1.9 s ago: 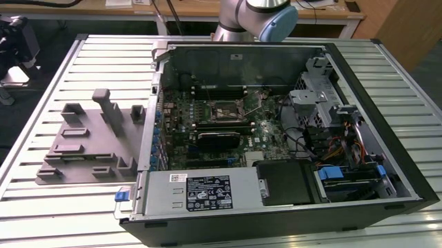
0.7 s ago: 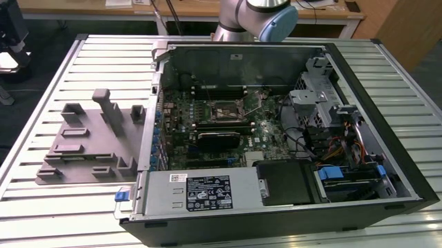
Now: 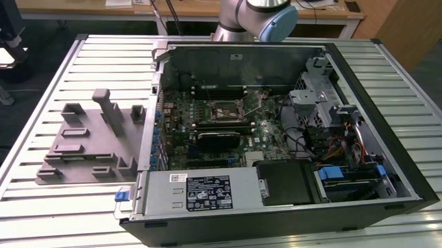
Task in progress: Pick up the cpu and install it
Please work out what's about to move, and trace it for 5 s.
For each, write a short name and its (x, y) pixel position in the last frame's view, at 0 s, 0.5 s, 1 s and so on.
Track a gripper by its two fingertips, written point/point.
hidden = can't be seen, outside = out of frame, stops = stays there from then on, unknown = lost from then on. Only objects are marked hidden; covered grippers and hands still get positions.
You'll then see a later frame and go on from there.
silver square CPU: (0, 58) (2, 58) (7, 58) (15, 58) (23, 58) (34, 58) (44, 58) (55, 58) (65, 58) (75, 58) (85, 57)
gripper: (25, 63)/outside (27, 63)/outside (33, 63)/(4, 63) (41, 63)/(12, 63) (50, 63)/(21, 63) (59, 63)/(31, 63) (69, 63)/(40, 63) (78, 63)/(50, 63) (87, 63)/(59, 63) (96, 63)/(69, 63) (105, 63)/(78, 63)

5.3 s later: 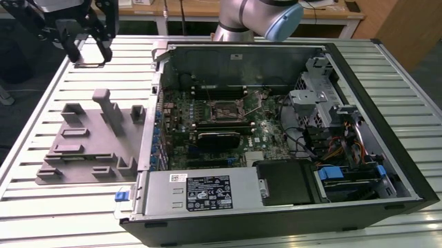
silver square CPU: (90, 57) (100, 57) (109, 57) (118, 57) (126, 57) (133, 57) (141, 57) (148, 57) (156, 57) (165, 57) (173, 58)
gripper: (111, 63)/(84, 63) (120, 63)/(93, 63) (129, 63)/(102, 63) (138, 63)/(111, 63) (145, 63)/(118, 63) (151, 63)/(124, 63) (158, 63)/(131, 63) (165, 63)/(139, 64) (173, 64)/(147, 64) (182, 64)/(156, 64) (190, 64)/(164, 64)

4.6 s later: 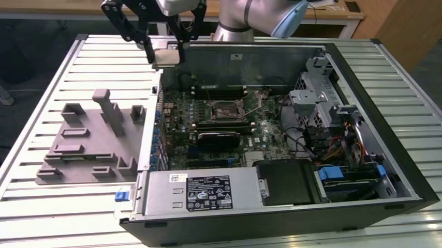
silver square CPU: (166, 57) (175, 58) (185, 58) (194, 59) (202, 60) (207, 62) (212, 64) (217, 67) (220, 69) (223, 72) (224, 76)
gripper: (183, 64)/(157, 64) (191, 64)/(166, 64) (200, 64)/(174, 65) (207, 65)/(182, 65) (215, 66)/(190, 66) (221, 68)/(196, 68) (225, 70)/(201, 70) (229, 72)/(205, 72) (233, 75)/(209, 75) (235, 78)/(211, 79) (235, 81)/(212, 82)

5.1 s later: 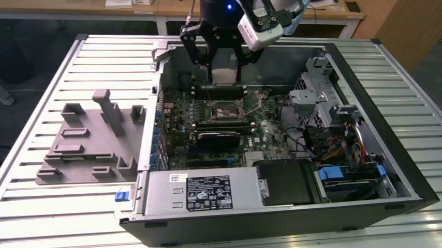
silver square CPU: (224, 76) (225, 79) (226, 82) (227, 84) (228, 85) (229, 87) (230, 88) (231, 89) stops
gripper: (236, 82)/(213, 82) (236, 84)/(213, 85) (236, 87)/(214, 87) (237, 88)/(215, 89) (238, 90)/(217, 90) (239, 91)/(218, 92) (240, 93)/(219, 93) (241, 94)/(220, 94) (242, 95)/(221, 96) stops

